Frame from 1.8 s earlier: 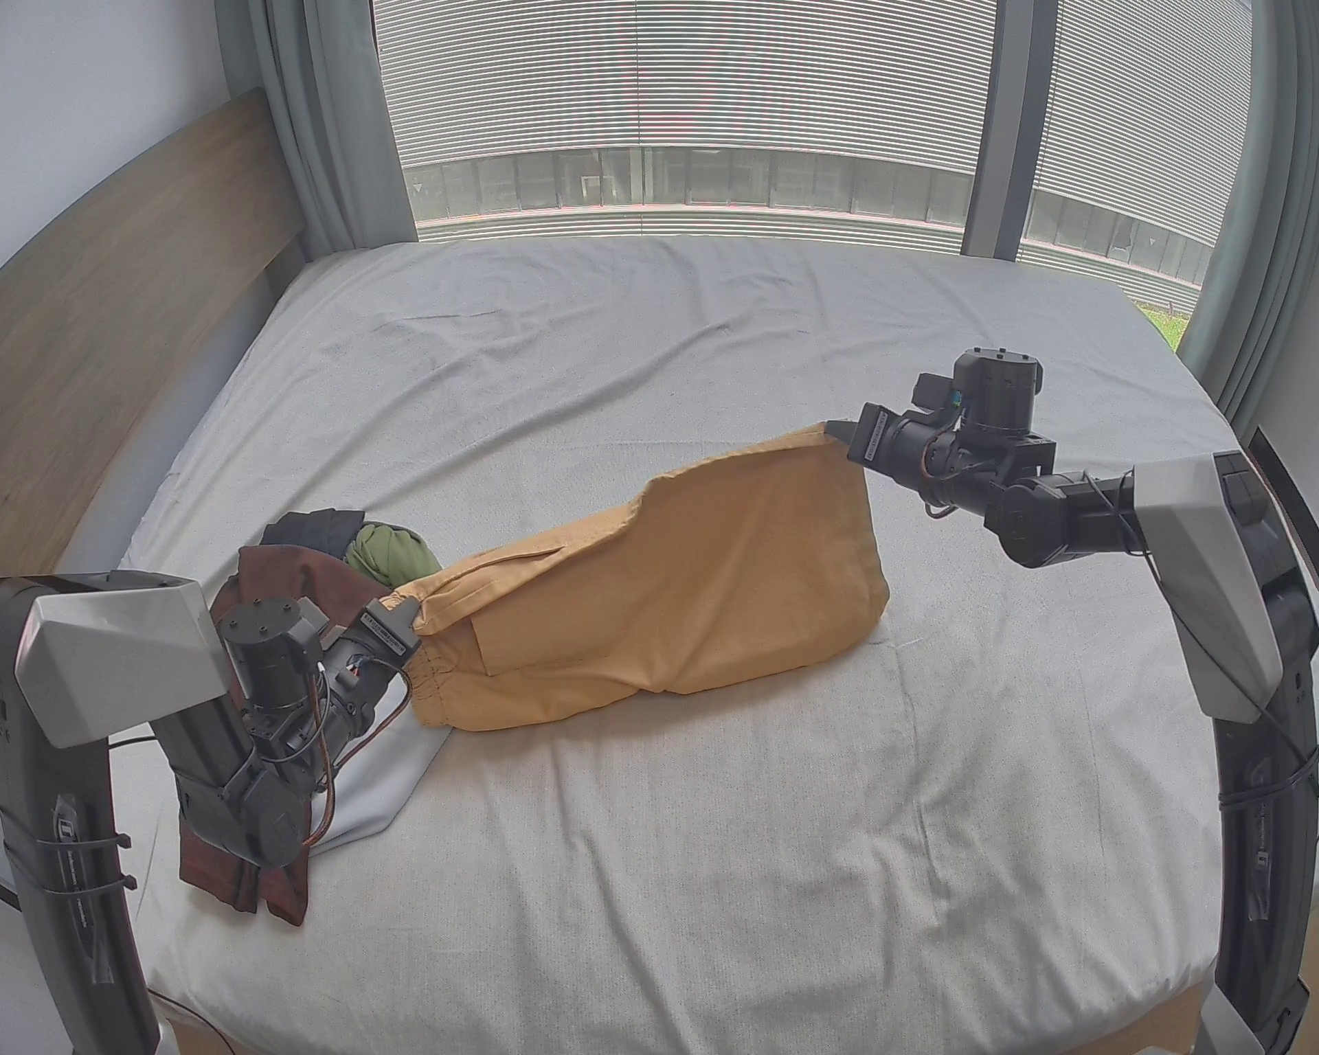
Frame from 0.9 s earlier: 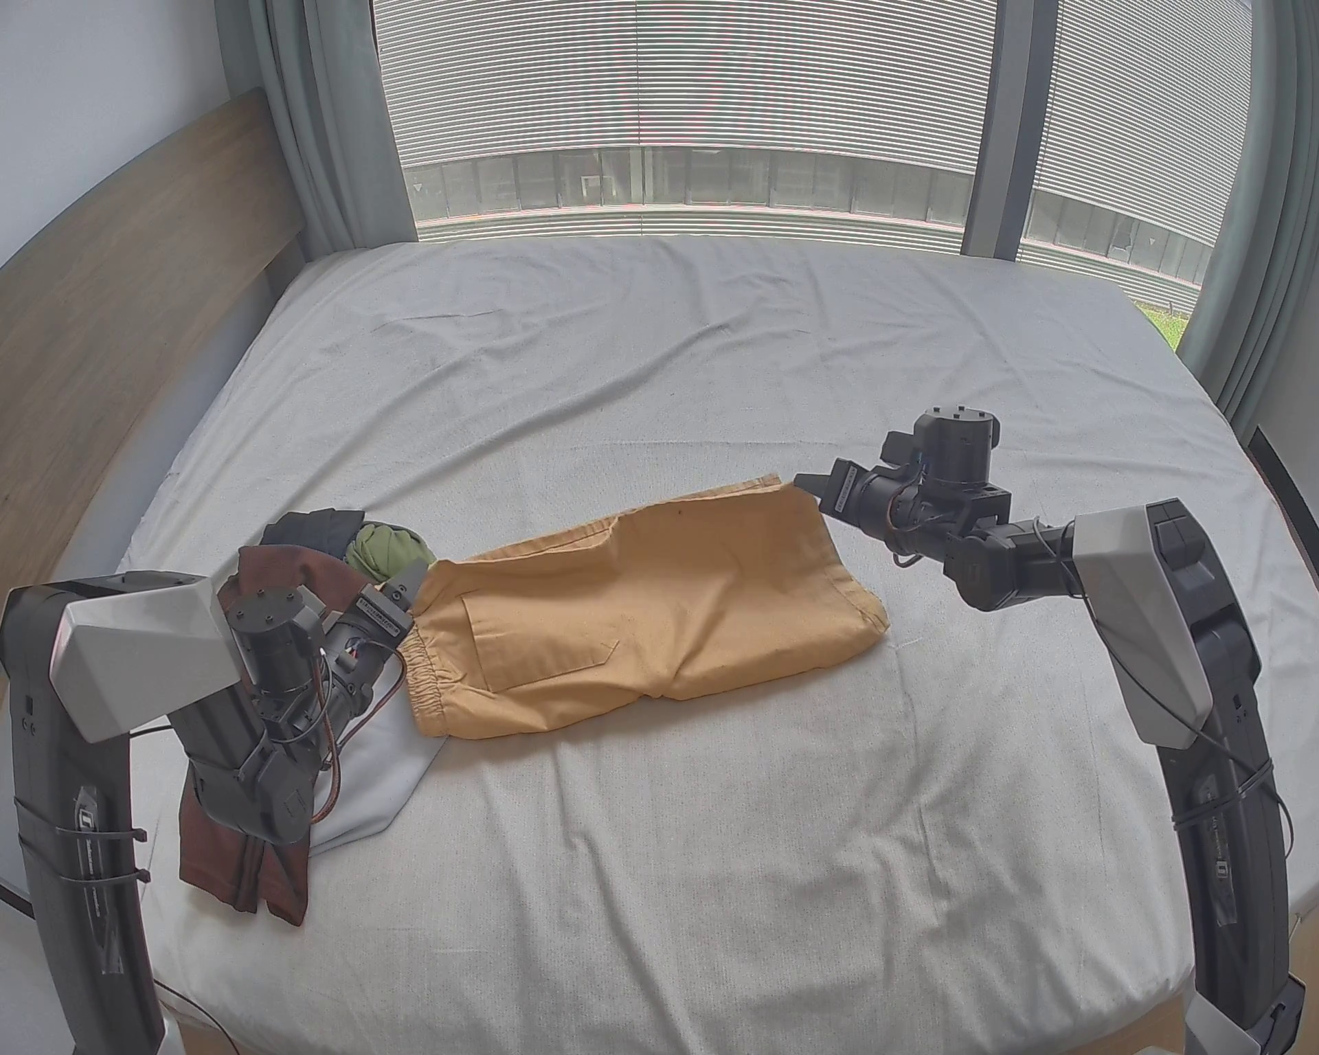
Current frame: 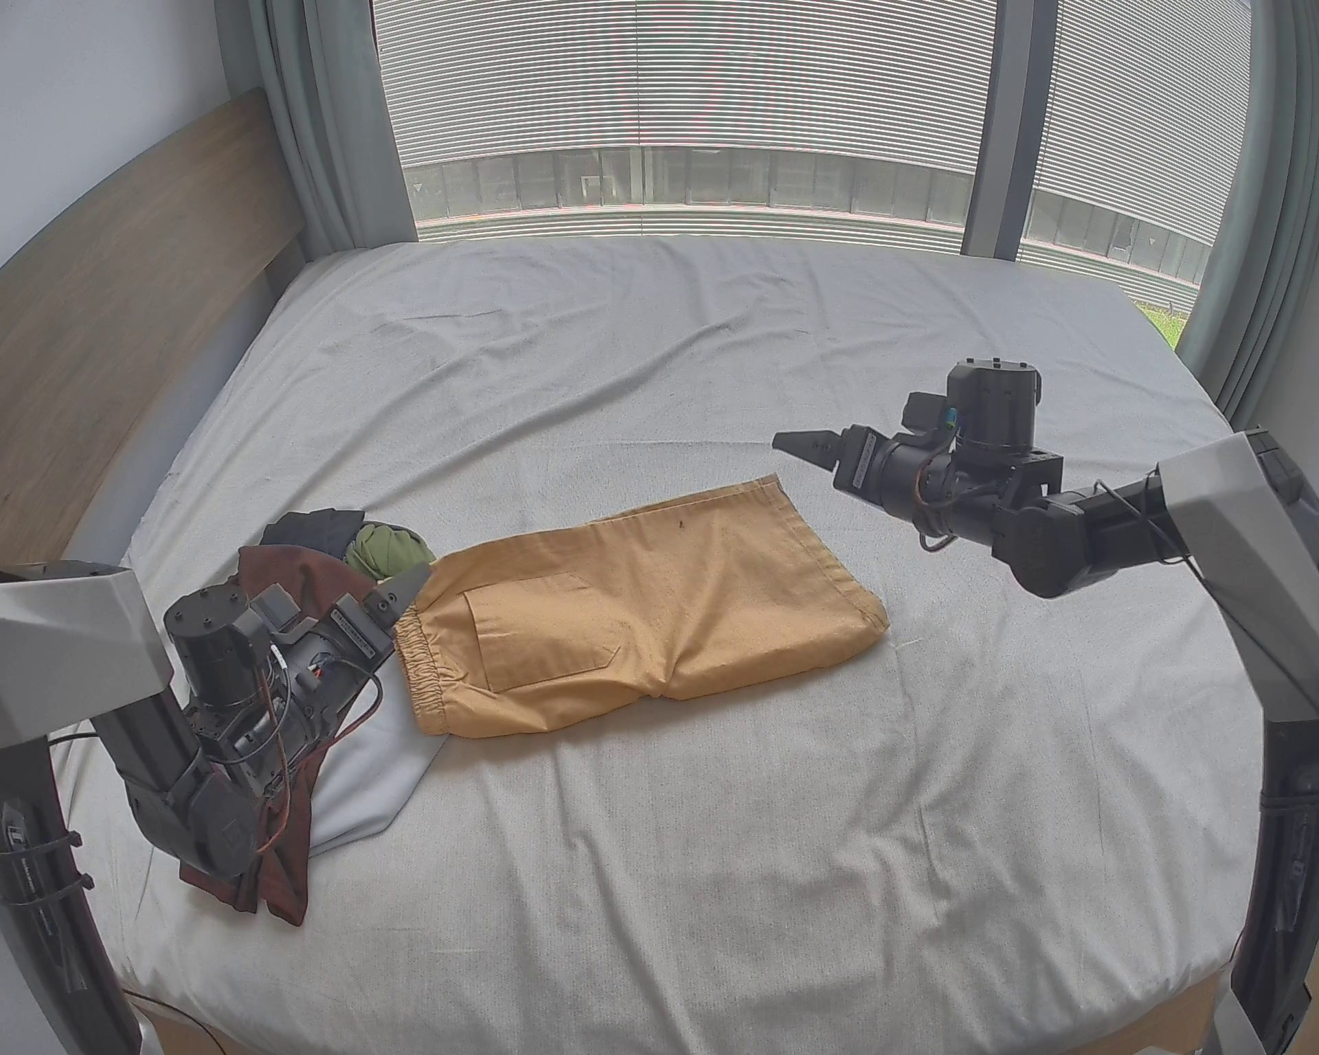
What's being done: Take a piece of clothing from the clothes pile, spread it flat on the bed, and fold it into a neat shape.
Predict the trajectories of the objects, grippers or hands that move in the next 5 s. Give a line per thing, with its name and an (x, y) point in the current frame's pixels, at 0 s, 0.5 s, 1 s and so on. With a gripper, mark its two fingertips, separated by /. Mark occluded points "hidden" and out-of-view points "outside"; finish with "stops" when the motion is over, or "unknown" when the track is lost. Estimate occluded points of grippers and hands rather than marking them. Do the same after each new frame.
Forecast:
tan shorts: (633, 610) (631, 610) (631, 610) (631, 610) (631, 610) (631, 610) (631, 610) (631, 610) (632, 610) (643, 620) (667, 645)
robot's left gripper: (376, 620)/(425, 567) (391, 662)/(459, 641) (400, 685)/(472, 671) (401, 696)/(473, 682) (404, 704)/(476, 690) (404, 708)/(476, 694) stops
robot's right gripper: (780, 434)/(847, 466) (810, 556)/(882, 572) (812, 607)/(879, 624) (811, 624)/(876, 641) (802, 628)/(864, 646) (778, 634)/(842, 652) (727, 619)/(792, 640) (724, 623)/(782, 642) (753, 645)/(757, 646) (771, 648)/(775, 649) (795, 685)/(799, 685)

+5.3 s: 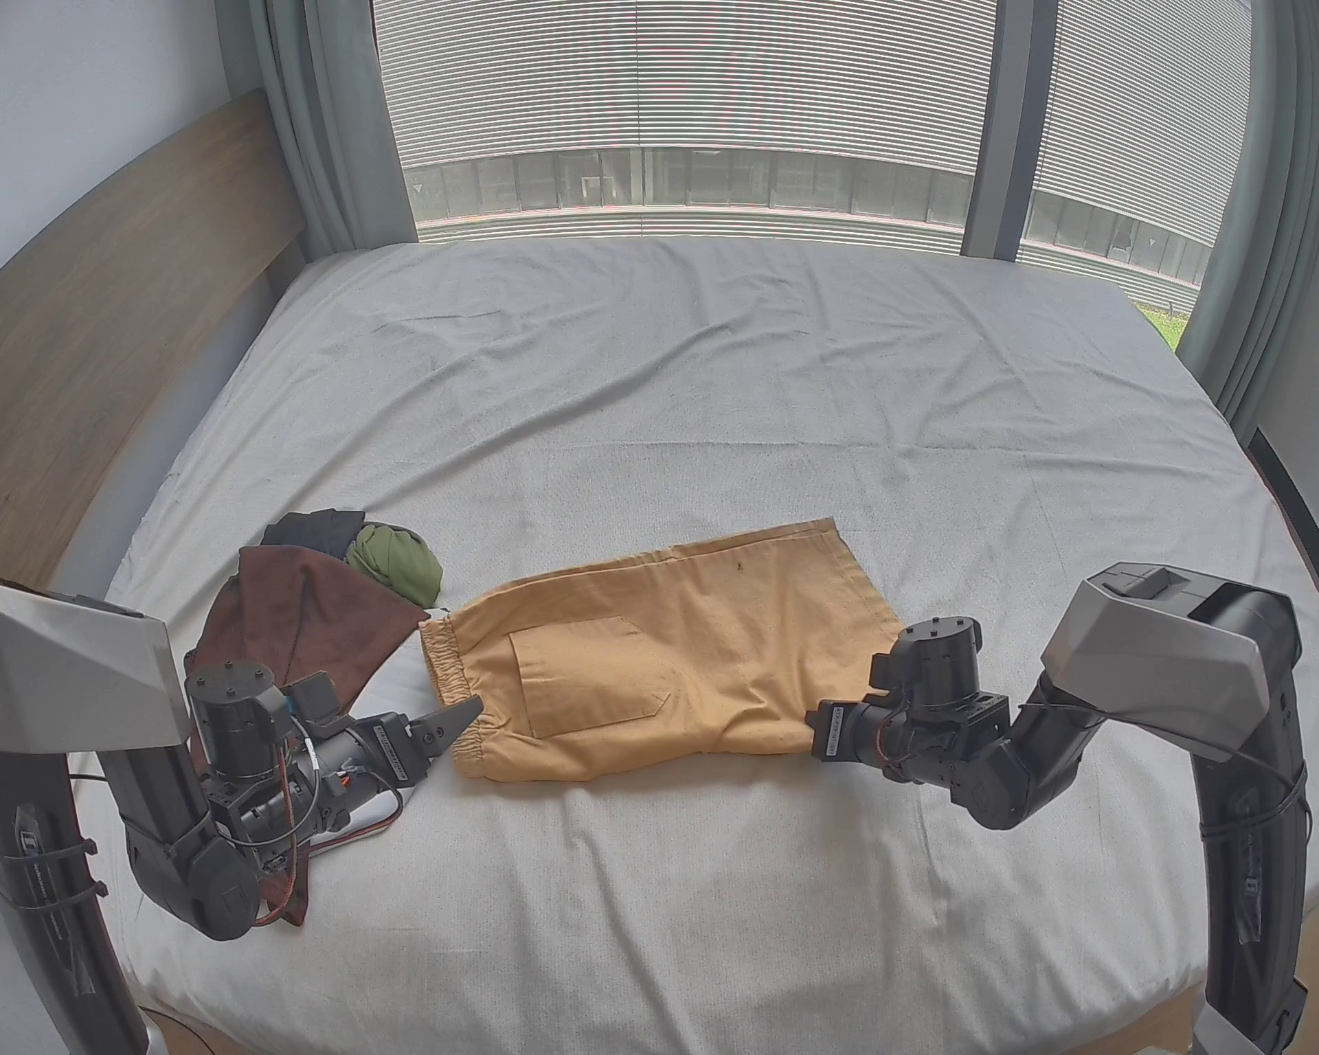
tan shorts: (684, 661) (732, 705) (742, 720) (742, 721) (742, 721) (742, 721) (742, 721) (742, 721) (743, 721) (733, 722) (702, 727)
robot's left gripper: (406, 716)/(477, 701) (406, 716)/(477, 702) (408, 718)/(479, 704) (414, 726)/(486, 712) (436, 768)/(505, 748) (475, 806)/(545, 790) (500, 800)/(568, 783) (520, 789)/(588, 771) (530, 772)/(594, 746) (530, 745)/(539, 741) (476, 741)/(485, 737)
robot's right gripper: (810, 708)/(814, 708) (864, 767)/(868, 767) (879, 784)/(884, 783) (831, 836)/(913, 822) (790, 836)/(865, 809) (774, 769)/(846, 744) stops

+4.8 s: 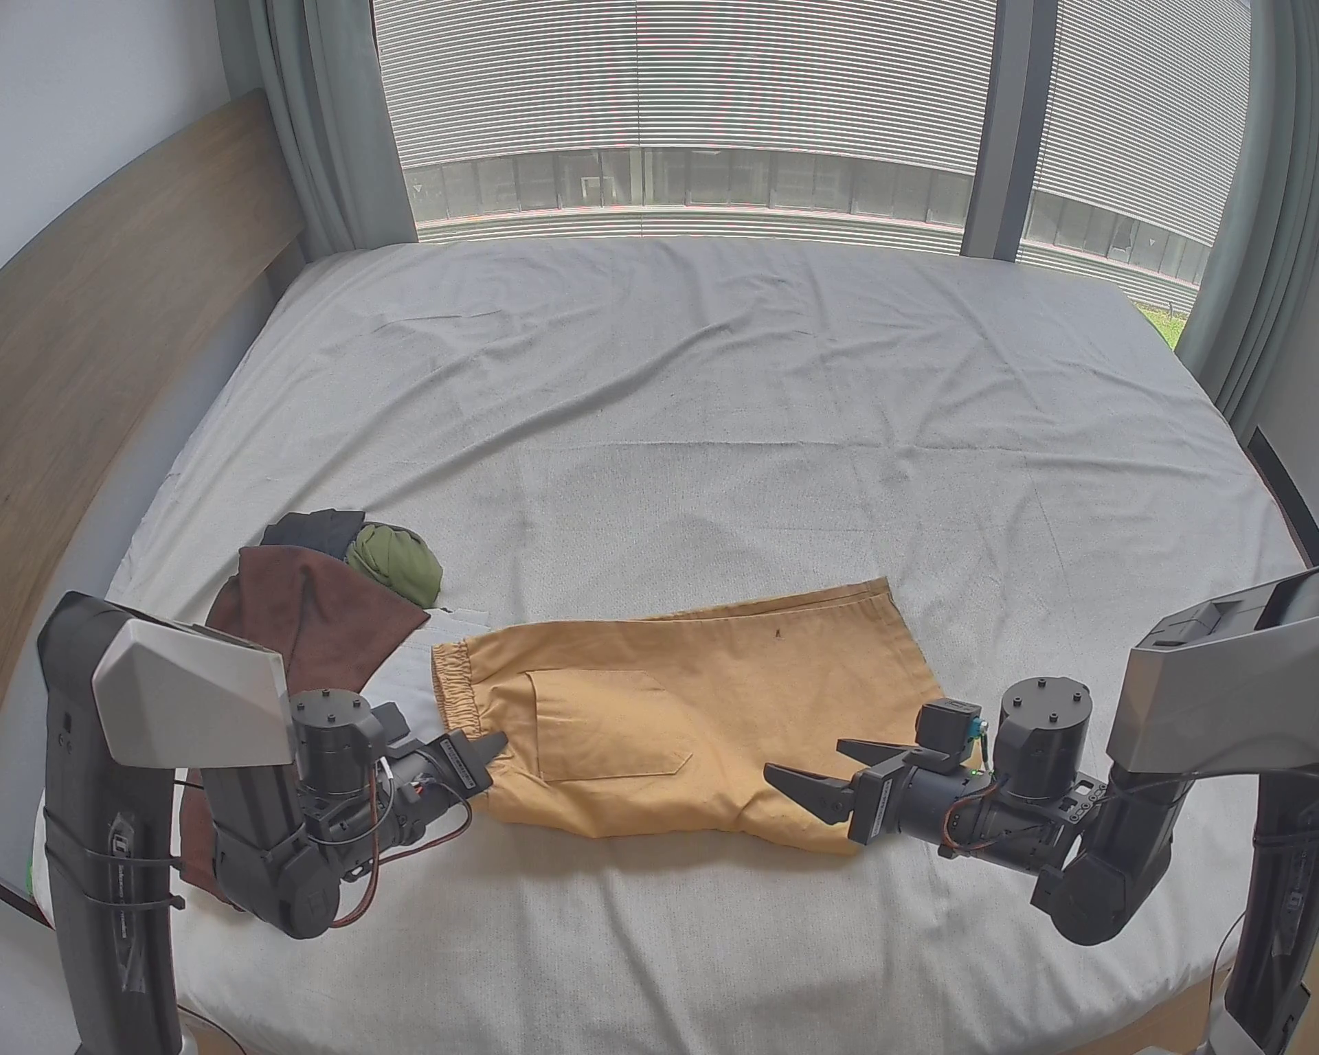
tan shorts: (717, 723) (678, 734) (655, 738) (682, 735) (712, 731) (735, 727) (754, 726) (768, 726) (775, 730) stops
robot's left gripper: (493, 739)/(502, 734) (456, 751)/(465, 746) (429, 747)/(438, 742) (494, 702)/(503, 698) (589, 674)/(599, 671) (648, 666)/(659, 663) (701, 654)/(712, 651) (749, 674)/(761, 671) (783, 686)/(795, 684) (792, 702)/(804, 700) (803, 721)/(815, 718)
robot's right gripper: (770, 762)/(842, 738) (773, 766)/(844, 743) (772, 765)/(843, 742) (774, 751)/(846, 730) (797, 718)/(866, 702) (821, 689)/(889, 679) (853, 645)/(917, 645) (871, 624)/(933, 629) (884, 606)/(944, 613) (891, 598)/(951, 607) (891, 598)/(950, 607)

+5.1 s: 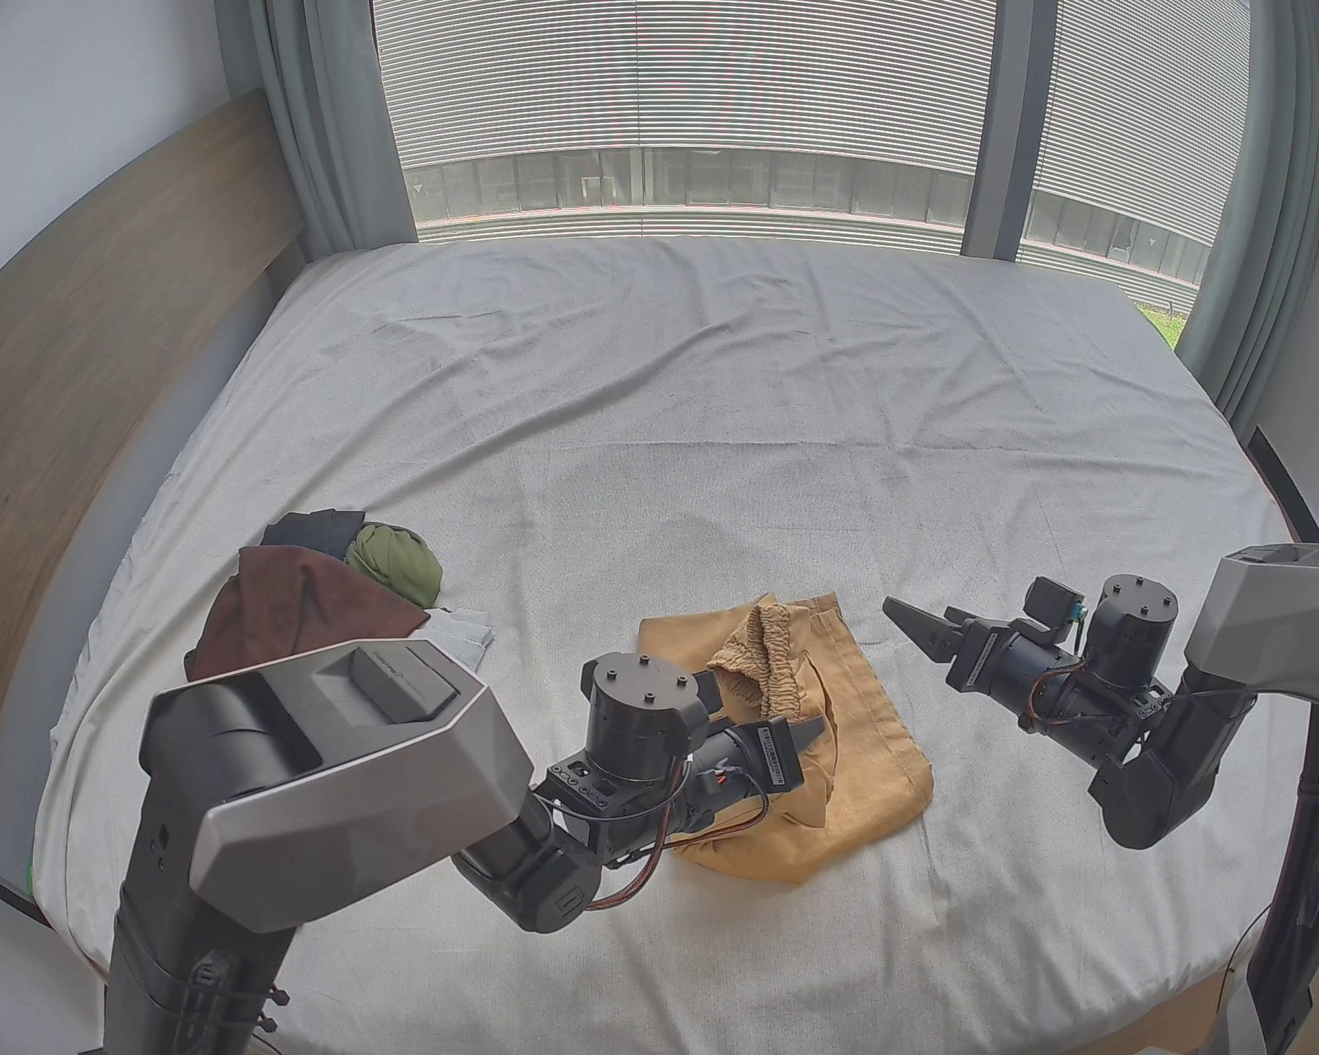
robot's left gripper: (800, 721)/(818, 718) (748, 724)/(836, 709) (657, 706)/(746, 691) (486, 663)/(567, 643) (385, 681)/(464, 688) (349, 732)/(428, 765) (333, 755)/(411, 803) stops
robot's right gripper: (891, 597)/(951, 606) (890, 598)/(950, 606) (884, 609)/(944, 616) (872, 625)/(933, 630) (871, 632)/(933, 637) (877, 645)/(940, 647) (907, 689)/(972, 686) (895, 750)/(960, 745) (857, 796)/(921, 796) (842, 793)/(895, 796) (849, 782)/(858, 782)

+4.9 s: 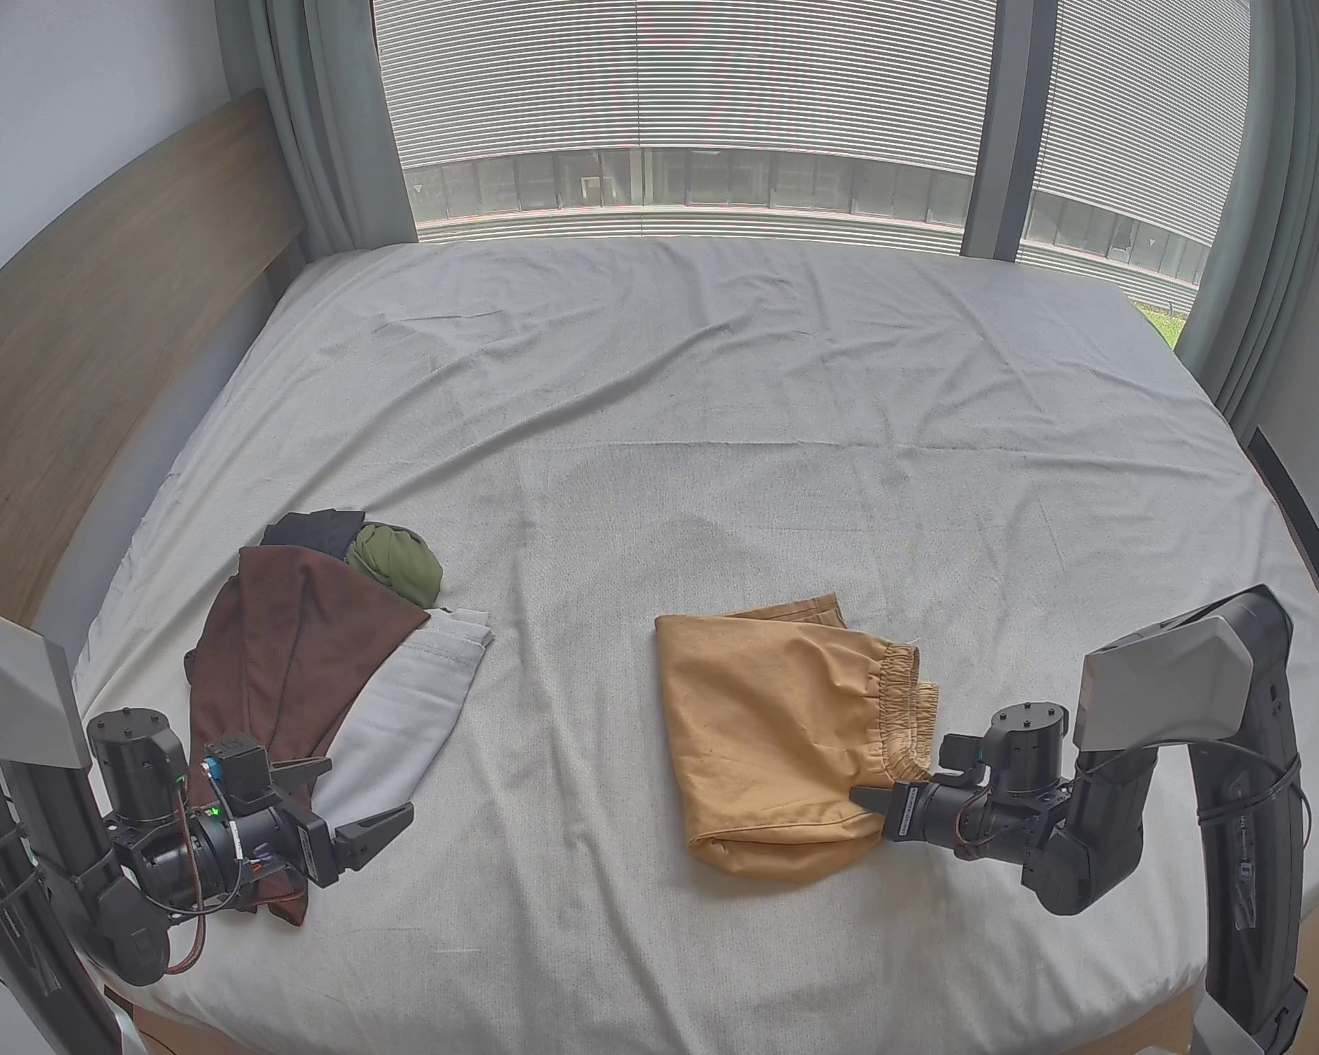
tan shorts: (789, 736) (775, 723) (767, 694) (749, 631) (731, 555) (718, 509) (707, 479) (698, 500) (706, 568) (727, 595) (734, 599)
robot's right gripper: (854, 787)/(863, 787) (827, 737)/(836, 736) (817, 679)/(827, 679) (781, 586)/(791, 587) (767, 488)/(778, 491) (753, 435)/(764, 439) (739, 423)/(749, 427) (722, 432)/(732, 435) (737, 543)/(747, 545) (779, 616)/(790, 618) (760, 645)/(824, 653)

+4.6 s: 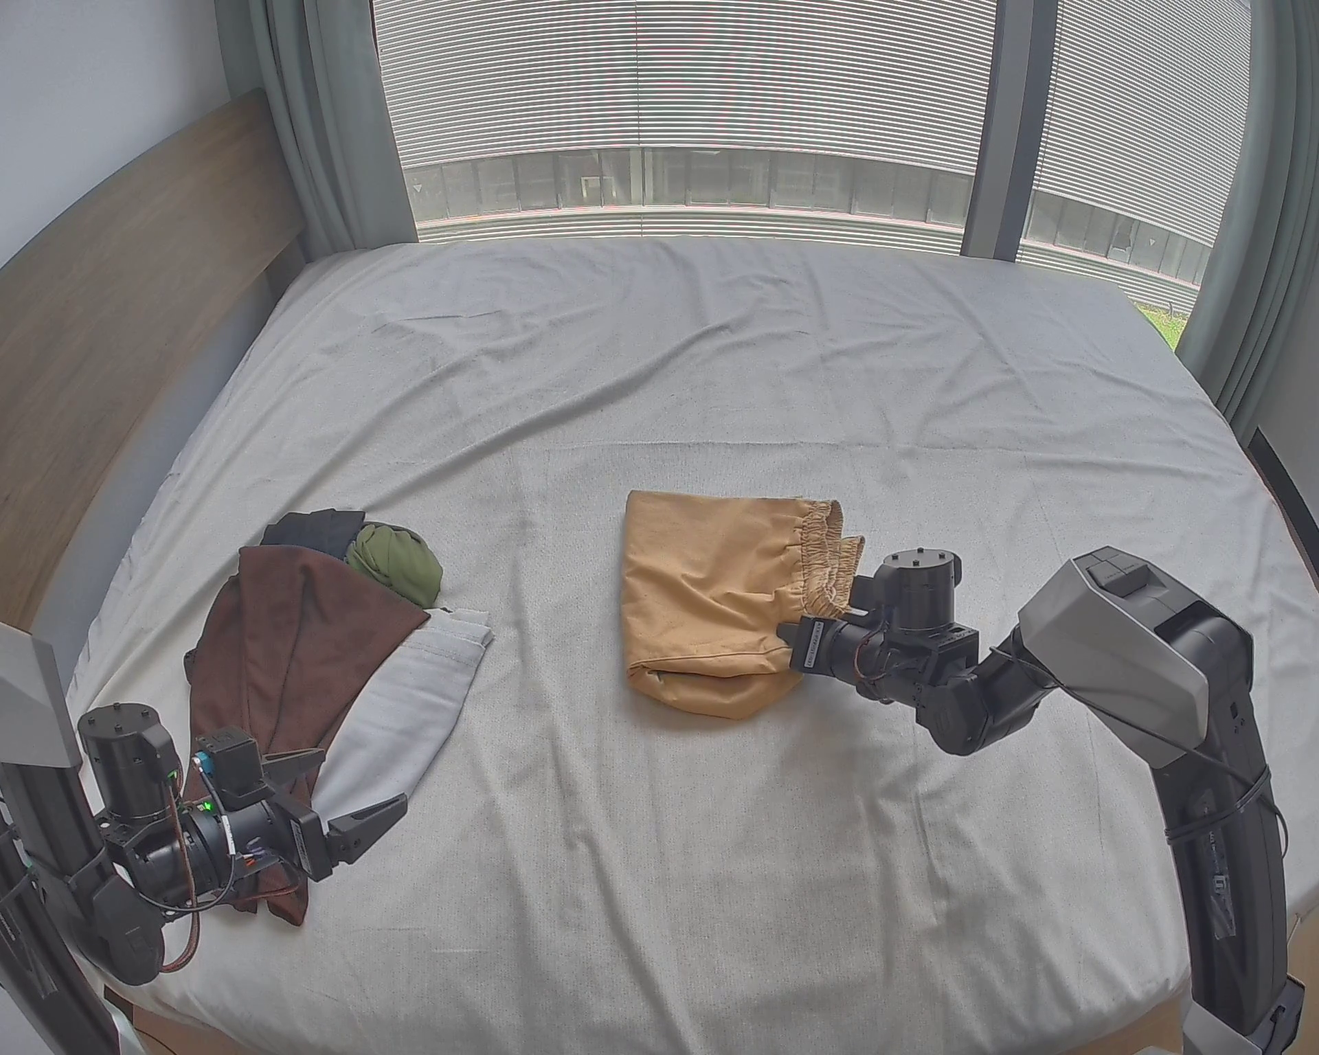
robot's left gripper: (323, 752)/(401, 798) (323, 750)/(401, 796) (322, 749)/(400, 795) (322, 749)/(400, 794) (317, 748)/(395, 792) (316, 732)/(391, 772) (241, 632)/(309, 671) (169, 721)/(231, 773) (166, 883)/(230, 1000) (92, 885)/(183, 971) (56, 881)/(148, 933)
robot's right gripper: (783, 623)/(793, 624) (761, 662)/(831, 669) (708, 737)/(789, 729) (709, 549)/(786, 560) (753, 601)/(820, 614) (768, 530)/(839, 548) (910, 435)/(987, 444) (1249, 536)/(1275, 511) outside (1270, 853)/outside (1274, 849)/outside

